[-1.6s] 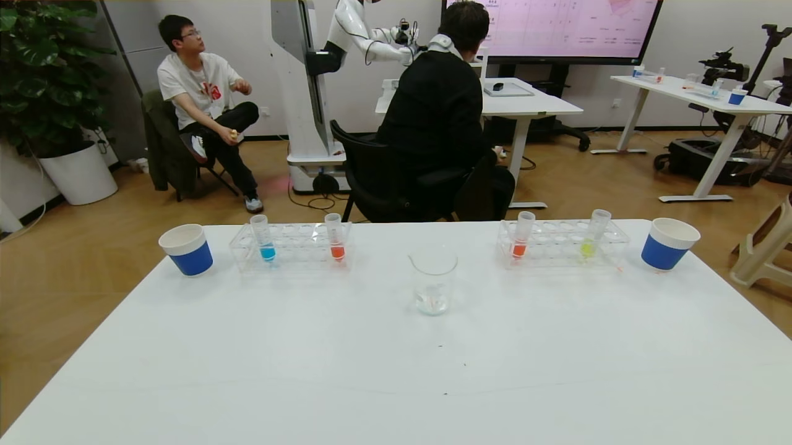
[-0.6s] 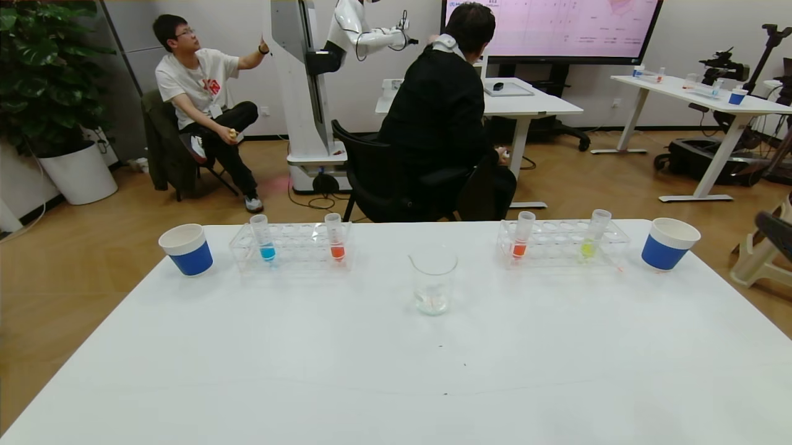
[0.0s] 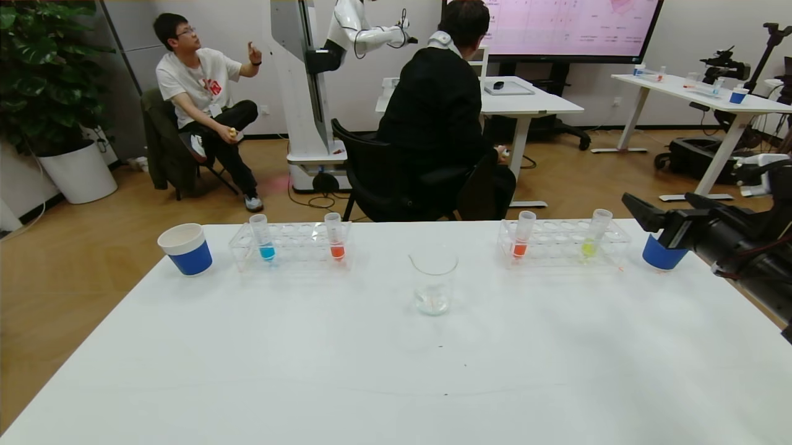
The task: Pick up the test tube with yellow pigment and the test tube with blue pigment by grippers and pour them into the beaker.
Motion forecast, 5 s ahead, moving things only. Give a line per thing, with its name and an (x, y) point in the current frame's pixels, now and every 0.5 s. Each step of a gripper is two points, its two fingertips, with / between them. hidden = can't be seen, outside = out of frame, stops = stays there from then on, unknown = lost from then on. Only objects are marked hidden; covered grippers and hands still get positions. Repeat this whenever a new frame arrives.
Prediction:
test tube with yellow pigment: (594, 236) (594, 236) (594, 236) (596, 235) (597, 234) (602, 220) (606, 197) (563, 172) (496, 170) (466, 183) (459, 198)
right gripper: (624, 195)/(687, 194) (597, 212)/(652, 211) (582, 220)/(628, 221) (584, 217)/(621, 220) (587, 214)/(615, 218) (593, 200)/(620, 203) (595, 176)/(623, 178) (551, 153)/(581, 153) (482, 159)/(512, 152) (446, 185)/(470, 168) (439, 205)/(453, 184)

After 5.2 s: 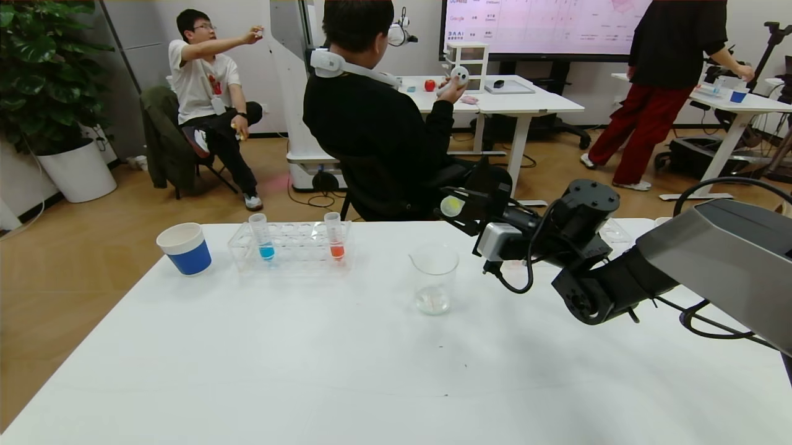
test tube with yellow pigment: (457, 203) (454, 208) (454, 214) (455, 215) (450, 214) (465, 196) (479, 179) (523, 176) (587, 182) (651, 189) (674, 199)
right gripper: (437, 211)/(447, 188) (437, 220)/(442, 198) (436, 226)/(441, 208) (435, 228)/(440, 210) (432, 229)/(434, 213) (445, 205)/(454, 187) (458, 181)/(474, 162) (503, 171)/(524, 156) (571, 170)/(595, 162) (639, 168)/(665, 168) (664, 177)/(691, 179)

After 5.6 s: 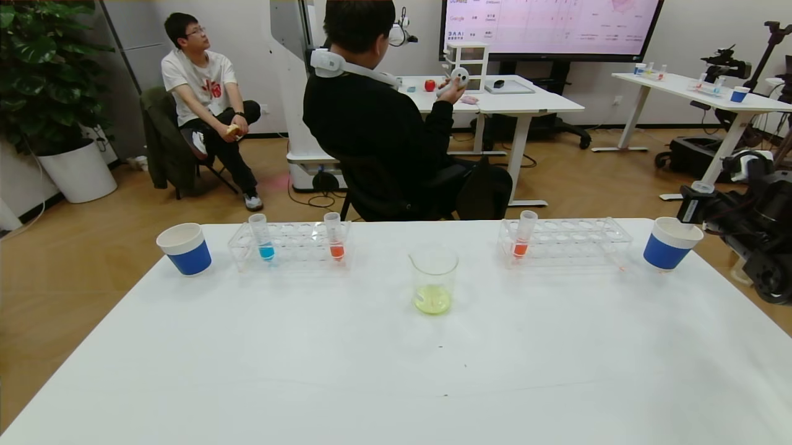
test tube with yellow pigment: (689, 211) (678, 223) (667, 234) hidden hidden (662, 236) stops
right gripper: (682, 189)/(708, 193) (668, 192)/(711, 194) (654, 195)/(712, 195) (613, 182)/(674, 179) (583, 158)/(648, 154) (701, 100)/(746, 98) outside outside outside outside outside

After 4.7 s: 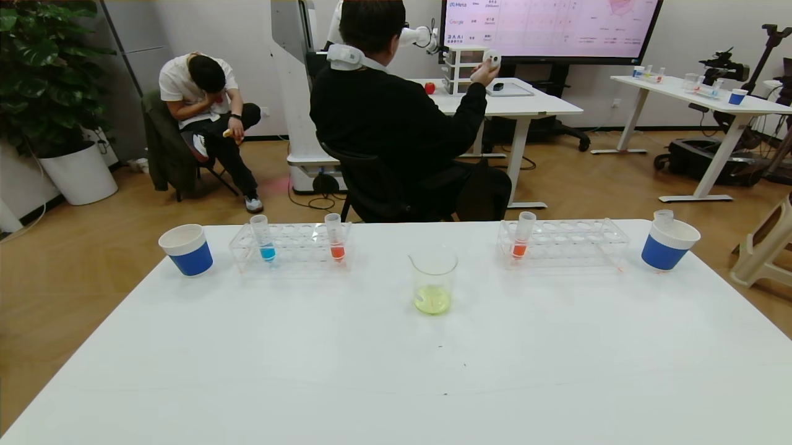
test tube with blue pigment: (264, 240) (264, 240) (264, 240) (264, 240) (264, 240) (264, 240) (264, 240) (262, 240) (259, 230) (256, 213) (253, 195)
left gripper: outside outside (0, 220)/(94, 216) (92, 208)/(173, 209) (188, 215)/(251, 218) (215, 228)/(271, 229) (228, 226)/(281, 226) (241, 224)/(276, 223) (245, 214)/(268, 213) (242, 196)/(265, 195) (238, 178)/(261, 178)

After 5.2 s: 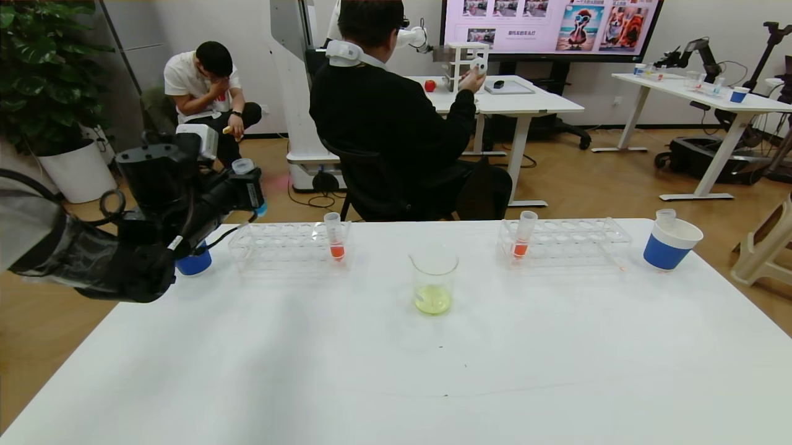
test tube with blue pigment: (251, 188) (345, 168) (411, 186) (427, 201) (423, 208) (420, 208) (418, 206) (415, 205) (416, 209) stops
left gripper: (236, 171)/(260, 171) (329, 151)/(356, 153) (405, 173)/(428, 184) (428, 187)/(445, 207) (430, 196)/(440, 217) (429, 198)/(434, 220) (427, 199)/(428, 221) (428, 200)/(425, 222) (431, 207)/(424, 227) (433, 210)/(425, 230) (435, 212)/(427, 232)

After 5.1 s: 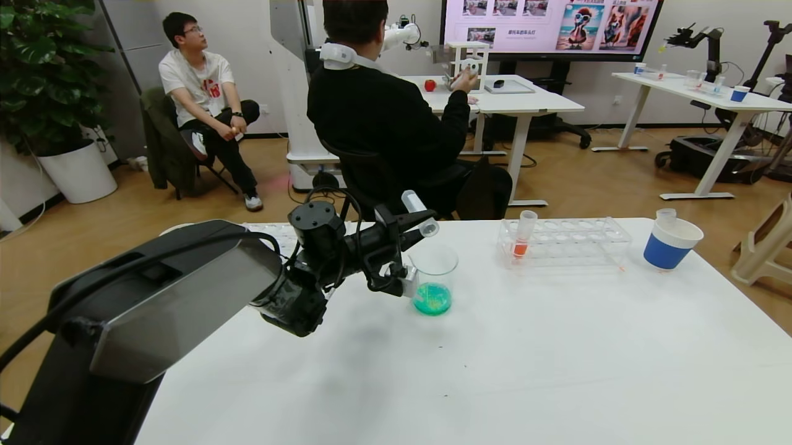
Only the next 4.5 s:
test tube with blue pigment: (420, 214) (411, 178) hidden hidden (262, 184) (209, 193) (167, 203) (173, 212) (181, 227) (188, 241)
left gripper: (436, 213)/(427, 232) (412, 163)/(425, 181) (376, 155)/(401, 157) (361, 149)/(387, 150) (287, 159)/(313, 158) (192, 175)/(217, 174) (150, 186)/(173, 185) (157, 197)/(180, 195) (168, 213)/(189, 211) (177, 228)/(198, 224)

